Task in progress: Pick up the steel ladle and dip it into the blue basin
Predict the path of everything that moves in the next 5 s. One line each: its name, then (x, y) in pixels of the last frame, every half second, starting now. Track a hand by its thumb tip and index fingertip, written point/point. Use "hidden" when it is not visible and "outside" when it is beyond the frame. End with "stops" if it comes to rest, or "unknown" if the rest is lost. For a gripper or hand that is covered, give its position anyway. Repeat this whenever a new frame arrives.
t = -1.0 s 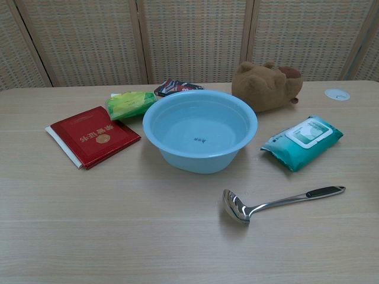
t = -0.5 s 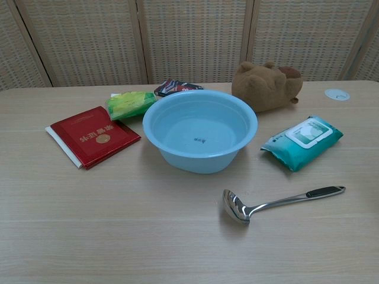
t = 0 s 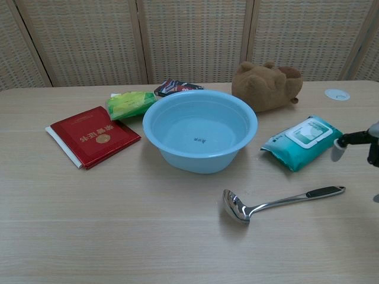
steel ladle with black grip: (274, 204) (274, 204) (274, 204) (274, 204) (274, 204) (275, 215) (288, 183) (274, 138) (240, 89) (220, 95) (220, 111)
silver robot hand: (374, 199)/(334, 160) (330, 195)/(312, 179) (324, 197)/(307, 185) (320, 200)/(304, 189) (315, 201)/(307, 192) (316, 198)/(310, 192) (338, 169)/(329, 160) (327, 120)/(318, 112) (288, 67)/(281, 62) (256, 72)/(251, 64) (249, 81)/(244, 75)

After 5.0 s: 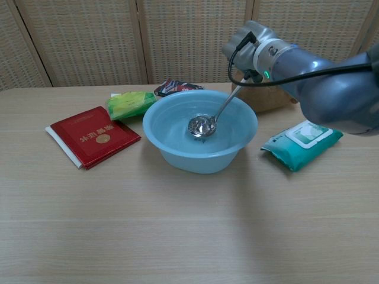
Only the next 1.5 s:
steel ladle with black grip: (220, 111) (224, 124) (234, 127) (239, 96)
silver robot hand: (249, 81)/(244, 75) (253, 101)/(248, 94) (266, 105)/(262, 98) (268, 79)/(265, 72)

